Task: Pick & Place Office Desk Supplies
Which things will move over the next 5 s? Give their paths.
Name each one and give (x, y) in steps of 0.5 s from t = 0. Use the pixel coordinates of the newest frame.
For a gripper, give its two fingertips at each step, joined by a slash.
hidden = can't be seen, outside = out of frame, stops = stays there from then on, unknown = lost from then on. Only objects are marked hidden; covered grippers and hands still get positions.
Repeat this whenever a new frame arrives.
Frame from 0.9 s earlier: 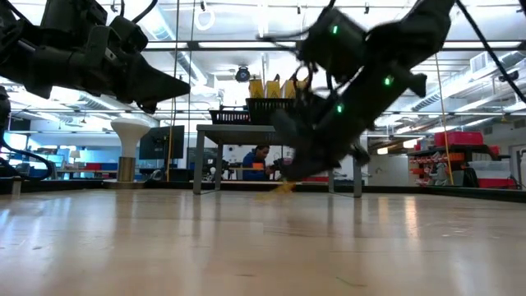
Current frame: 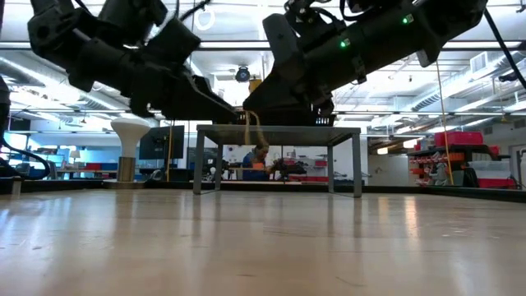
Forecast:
tan rubber band: (254, 130) (235, 96) (217, 61) (231, 90) hidden hidden hidden hidden hidden hidden hidden
robot's left gripper: (240, 114)/(235, 116) (238, 103)/(238, 103) (211, 38)/(211, 38) (237, 71)/(237, 71) (242, 101)/(243, 101) (232, 96)/(238, 92) (242, 70)/(242, 68) (225, 58)/(225, 57) (204, 53)/(204, 52) (171, 72)/(171, 72) (154, 72)/(154, 72)
robot's right gripper: (245, 107)/(245, 107) (244, 95)/(247, 97) (245, 92)/(254, 96) (249, 94)/(251, 94) (247, 95)/(248, 96) (241, 100)/(241, 100) (253, 106)/(253, 106) (348, 101)/(348, 101) (392, 95)/(392, 95) (404, 93)/(404, 93) (400, 91)/(400, 91)

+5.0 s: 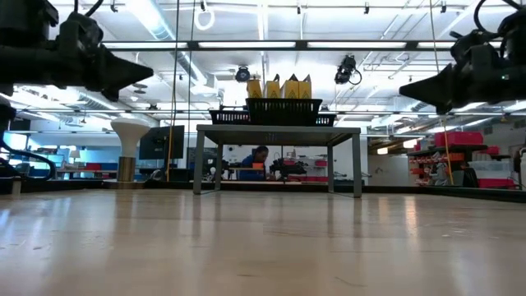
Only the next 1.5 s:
robot's left gripper: (154, 72)/(154, 72) (148, 84)/(148, 84) stops

